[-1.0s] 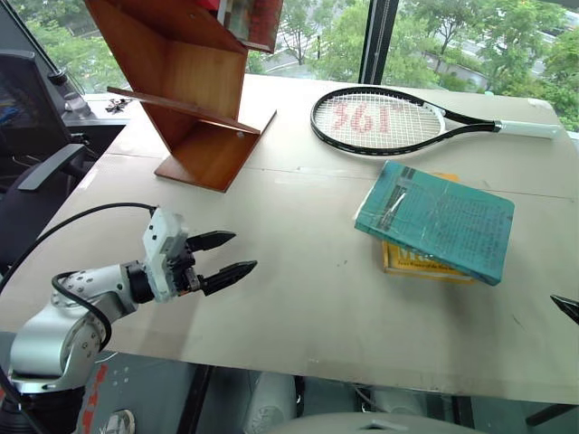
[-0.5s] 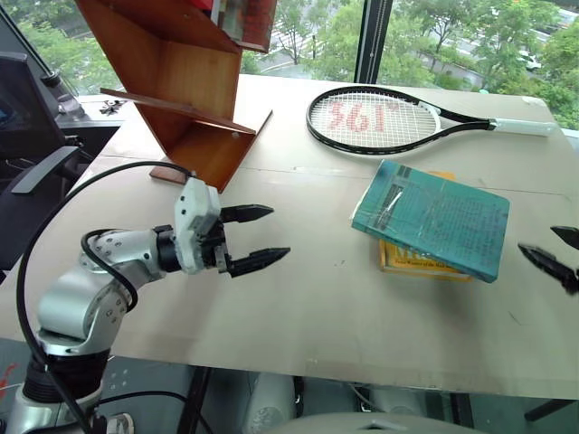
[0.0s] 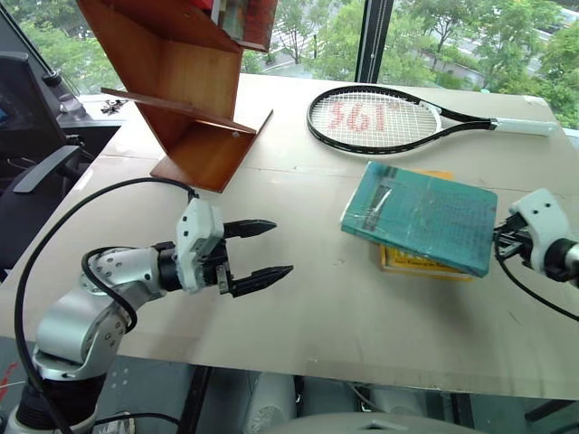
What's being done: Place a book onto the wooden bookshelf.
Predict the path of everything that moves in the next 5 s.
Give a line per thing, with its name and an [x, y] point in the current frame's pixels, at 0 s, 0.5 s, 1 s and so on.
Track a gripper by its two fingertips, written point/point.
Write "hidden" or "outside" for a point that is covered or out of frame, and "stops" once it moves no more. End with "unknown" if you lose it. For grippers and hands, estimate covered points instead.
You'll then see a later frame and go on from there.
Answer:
teal book: [421, 214] [395, 209] [395, 209] [402, 208] [372, 187] [313, 156] [273, 42] [175, 69] [174, 92] [177, 89] [178, 89]
left gripper: [277, 225]/[293, 267] [276, 229]/[297, 260] [343, 209]/[339, 235] [367, 203]/[360, 223] [335, 187]/[332, 197] [280, 160]/[277, 166] [237, 61]/[233, 52] [167, 72]/[166, 60] [178, 106]/[180, 106] [242, 160]/[252, 210] [250, 216]/[274, 246]
right gripper: [472, 238]/[475, 231] [463, 238]/[468, 234] [464, 289]/[493, 253] [464, 303]/[505, 260] [453, 290]/[493, 249] [442, 271]/[479, 231] [434, 238]/[467, 195] [425, 220]/[456, 167] [423, 215]/[455, 160] [434, 222]/[462, 167] [455, 243]/[484, 193]

